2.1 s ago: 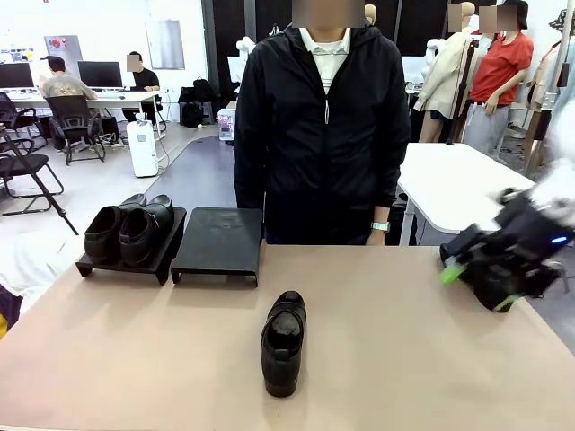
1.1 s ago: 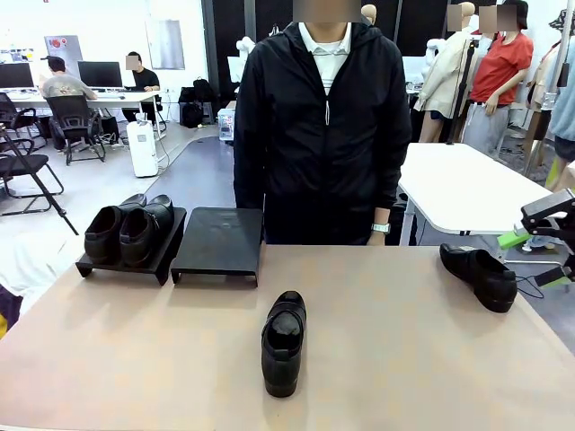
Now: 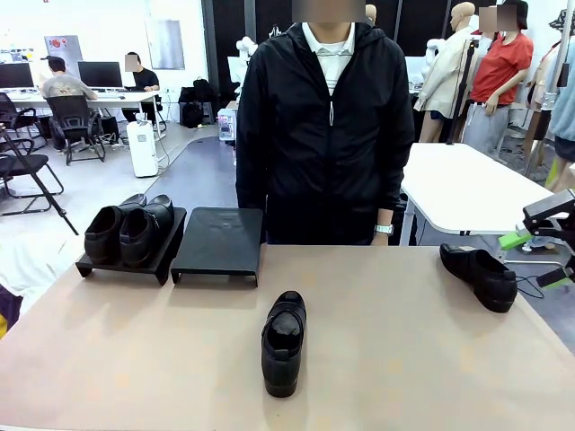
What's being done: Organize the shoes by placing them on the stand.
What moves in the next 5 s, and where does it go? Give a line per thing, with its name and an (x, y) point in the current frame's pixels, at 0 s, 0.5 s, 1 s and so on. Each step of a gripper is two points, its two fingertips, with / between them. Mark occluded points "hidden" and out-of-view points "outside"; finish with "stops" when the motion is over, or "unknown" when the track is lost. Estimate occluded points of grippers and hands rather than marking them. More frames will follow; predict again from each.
black leather shoe: (284, 344) (284, 344) (284, 344) (284, 344) (284, 344) (284, 344) (284, 344) (286, 344) (281, 332) (252, 310) (212, 289)
robot's left gripper: outside (217, 274)/(169, 277) (307, 282)/(260, 285) (312, 284)/(264, 288) (322, 318)/(276, 325) (333, 342)/(290, 350) (326, 341)/(291, 347) (314, 345)/(300, 347) (304, 330)/(302, 331) (261, 295)/(259, 294) (146, 264)/(144, 264)

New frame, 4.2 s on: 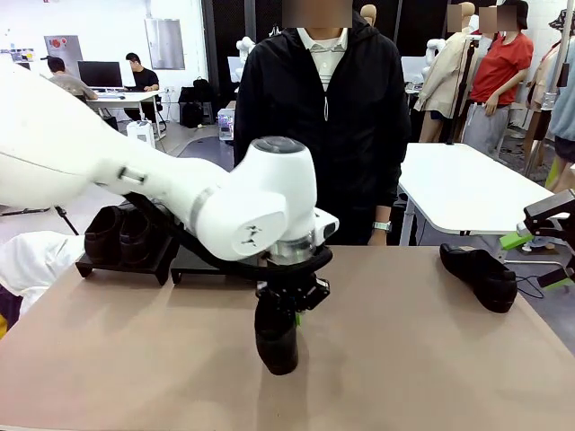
black leather shoe: (277, 323) (236, 302) (196, 280) (167, 258) (184, 235) (202, 219) (209, 217) (202, 223) (205, 228) stops
robot's left gripper: (296, 317)/(294, 317) (213, 275)/(212, 274) (157, 268)/(155, 268) (173, 270)/(171, 269) (181, 256)/(179, 256) (221, 211)/(220, 211) (221, 218)/(219, 218) (214, 224)/(213, 224) (221, 220)/(203, 217) (200, 239)/(160, 230) (134, 288)/(93, 298)

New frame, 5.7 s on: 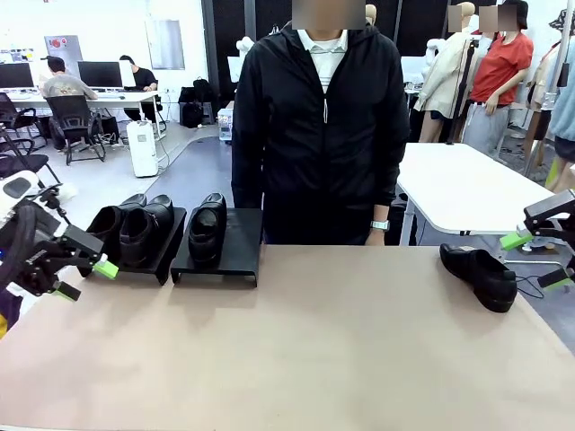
robot's right gripper: (538, 284)/(504, 245) (538, 284)/(504, 245) (538, 286)/(502, 249) (496, 249)/(456, 248) (500, 249)/(465, 250) (493, 254)/(461, 256) (486, 254)/(455, 253) (484, 264)/(454, 262) (480, 269)/(455, 268) (472, 271)/(462, 271) (471, 268)/(469, 268)

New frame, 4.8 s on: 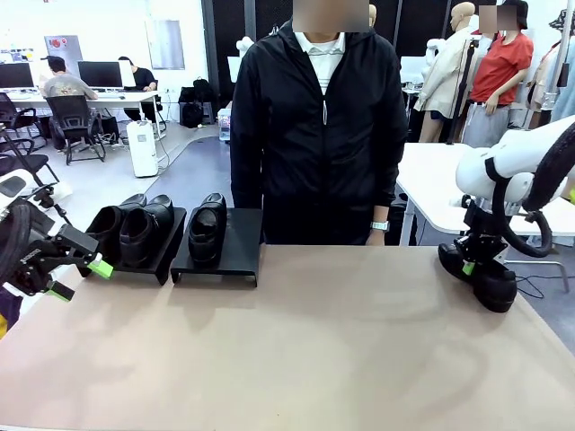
black leather shoe: (480, 277) (501, 263) (520, 266) (516, 279) (384, 285) (310, 301) (295, 311) (293, 322) (290, 327) stops
robot's right gripper: (470, 271)/(468, 271) (478, 251)/(476, 251) (516, 266)/(514, 266) (515, 267)/(513, 267) (374, 272)/(372, 272) (285, 296)/(283, 296) (282, 297)/(280, 296) (290, 302)/(281, 300) (303, 297)/(274, 290) (391, 267)/(350, 253) (516, 275)/(489, 240)

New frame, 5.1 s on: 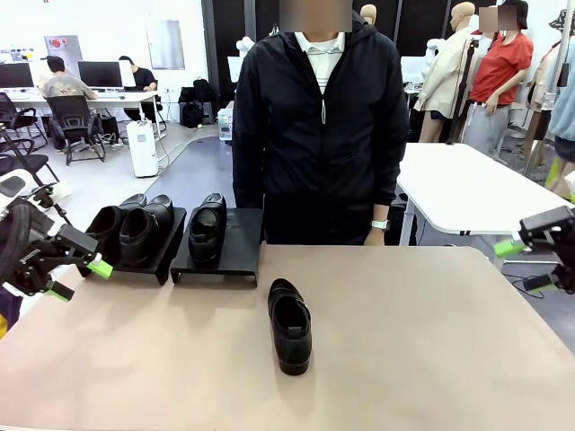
black leather shoe: (290, 327) (290, 327) (290, 327) (290, 327) (290, 327) (290, 327) (290, 327) (290, 327) (290, 327) (291, 327) (295, 309)
robot's left gripper: (106, 274)/(71, 294) (106, 274)/(71, 294) (106, 274)/(71, 294) (106, 274)/(72, 294) (241, 300)/(197, 311) (312, 311)/(267, 315) (295, 307)/(252, 312) (288, 313)/(247, 319) (280, 320)/(255, 324) (277, 324)/(273, 324) (279, 308)/(278, 308)

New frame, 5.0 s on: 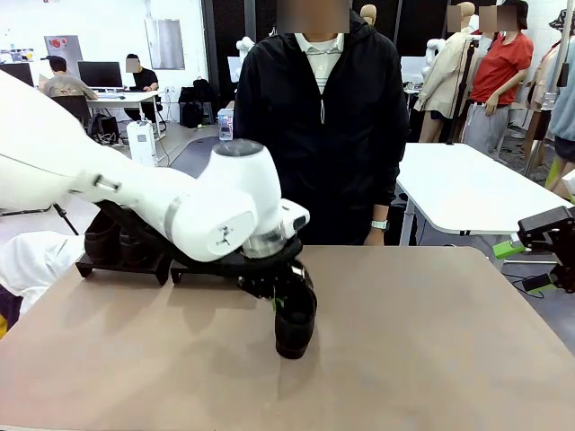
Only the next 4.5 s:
black leather shoe: (295, 309) (231, 217) (224, 224) (232, 219) (241, 208) (243, 213) (241, 225) (241, 226) (241, 231) (241, 231)
robot's left gripper: (279, 308)/(278, 308) (218, 228)/(216, 228) (201, 230)/(200, 230) (209, 229)/(207, 229) (228, 201)/(227, 201) (233, 216)/(231, 217) (228, 228)/(227, 228) (228, 226)/(227, 226) (234, 213)/(220, 216) (238, 190)/(206, 194)

